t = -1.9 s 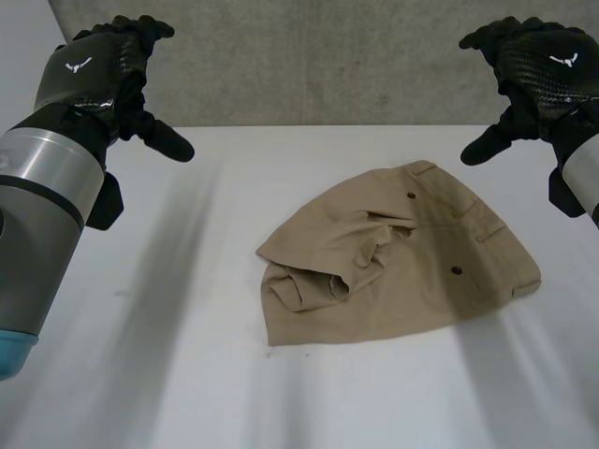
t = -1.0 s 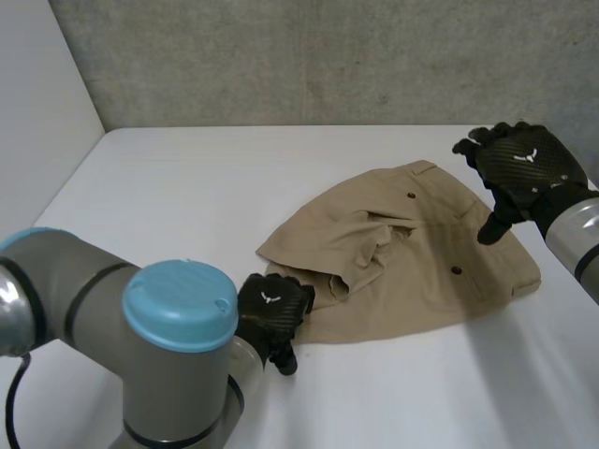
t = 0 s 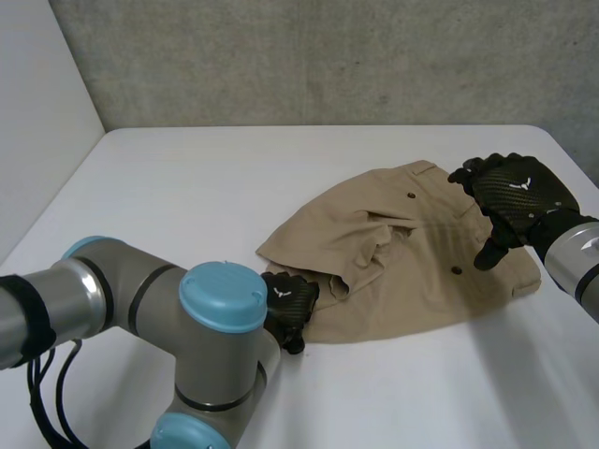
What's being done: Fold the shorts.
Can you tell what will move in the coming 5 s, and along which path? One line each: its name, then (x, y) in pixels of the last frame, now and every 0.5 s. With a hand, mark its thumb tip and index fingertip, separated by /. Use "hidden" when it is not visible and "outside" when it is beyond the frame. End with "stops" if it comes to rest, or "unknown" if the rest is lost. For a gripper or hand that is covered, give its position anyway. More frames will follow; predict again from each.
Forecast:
khaki shorts: (395, 256) (395, 255) (405, 238) (388, 233) (363, 187) (346, 197) (360, 196) (354, 214) (352, 224) stops
left robot hand: (297, 349)/(315, 294) (297, 346)/(314, 299) (273, 266)/(284, 225) (260, 229)/(267, 200) (252, 208)/(256, 185) (192, 138)/(195, 110) (200, 89)/(202, 64) (235, 134)/(239, 57) (300, 283)/(314, 200) (313, 313)/(330, 234) (319, 311)/(332, 237)
right robot hand: (480, 265)/(451, 179) (479, 266)/(449, 181) (504, 271)/(477, 195) (489, 286)/(474, 240) (523, 199)/(517, 170) (548, 114)/(539, 81) (489, 97)/(480, 64) (461, 166)/(442, 99) (492, 238)/(463, 189) (488, 239)/(462, 204) (478, 215)/(461, 193)

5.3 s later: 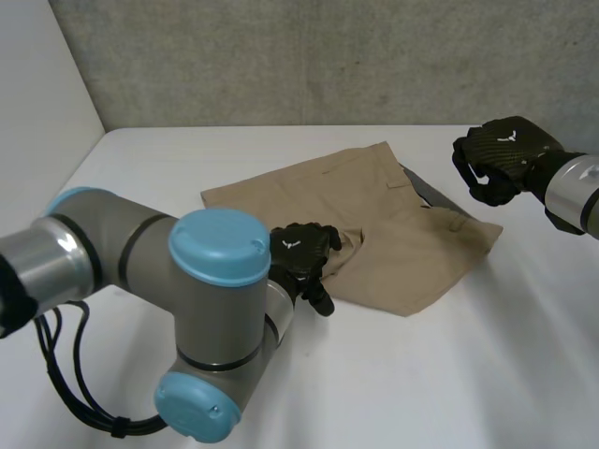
khaki shorts: (356, 226) (356, 226) (317, 232) (279, 242) (277, 246) (275, 245) (273, 243) (271, 239) (270, 235) (276, 236) (279, 238)
left robot hand: (328, 311)/(337, 244) (304, 290)/(310, 250) (234, 210)/(238, 186) (191, 168)/(195, 136) (200, 217)/(205, 167) (178, 253)/(186, 196) (171, 285)/(180, 226) (171, 294)/(180, 244) (171, 303)/(179, 261) (175, 291)/(182, 254) (182, 280)/(189, 243)
right robot hand: (475, 192)/(468, 180) (484, 213)/(471, 189) (483, 254)/(462, 217) (458, 289)/(430, 244) (410, 310)/(378, 263) (380, 303)/(353, 266) (369, 287)/(352, 263) (361, 257)/(349, 235) (353, 227)/(345, 207) (354, 221)/(351, 208) (366, 262)/(344, 207)

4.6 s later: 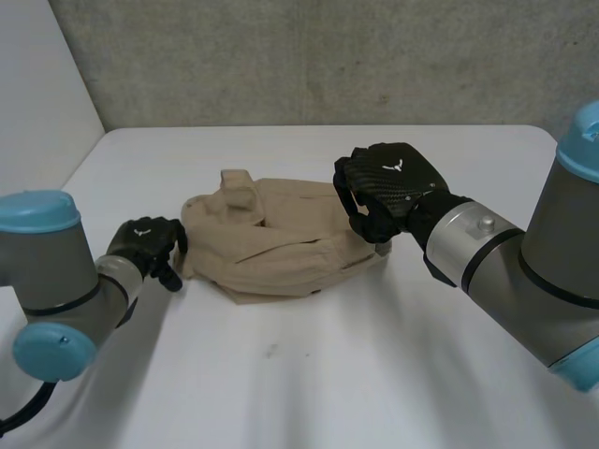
khaki shorts: (279, 238) (279, 238) (280, 238) (280, 239) (281, 239) (282, 180) (289, 254) (292, 149) (302, 176) (319, 253) (333, 295)
left robot hand: (176, 286)/(183, 250) (183, 279)/(190, 241) (185, 281)/(191, 245) (187, 282)/(192, 249) (189, 284)/(193, 253) (136, 137)/(138, 116) (170, 202)/(176, 182) (171, 71)/(177, 50) (174, 171)/(183, 146) (167, 317)/(180, 294) (173, 346)/(189, 325)
right robot hand: (355, 223)/(352, 210) (369, 271)/(342, 206) (367, 267)/(345, 214) (366, 263)/(349, 222) (364, 258)/(353, 230) (414, 180)/(396, 147) (426, 217)/(404, 187) (430, 91)/(410, 55) (428, 153)/(408, 116) (452, 285)/(422, 250) (483, 348)/(445, 315)

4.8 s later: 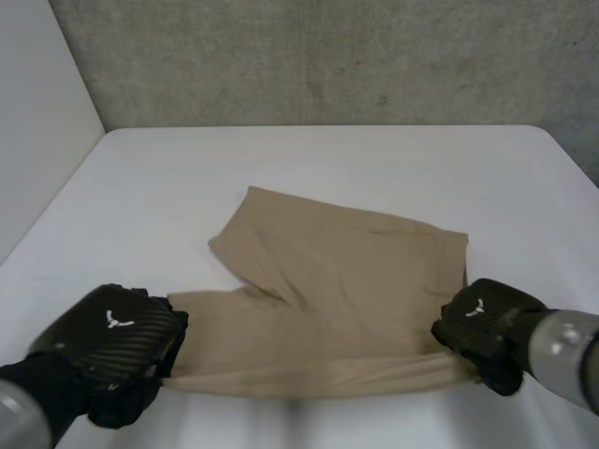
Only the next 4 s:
khaki shorts: (332, 301) (335, 286) (340, 269) (350, 253) (350, 253) (376, 255) (362, 261) (339, 268) (339, 274)
left robot hand: (153, 389)/(168, 369) (204, 281)/(219, 260) (252, 195)/(269, 167) (275, 199)/(302, 140) (250, 227)/(272, 142) (215, 284)/(232, 196) (204, 271)/(220, 176) (233, 278)/(247, 192) (286, 301)/(299, 232)
right robot hand: (485, 372)/(444, 339) (480, 311)/(448, 280) (472, 255)/(449, 222) (459, 232)/(436, 177) (466, 277)/(445, 208) (509, 276)/(497, 243) (398, 290)/(360, 252) (328, 308)/(284, 256) (372, 295)/(348, 236)

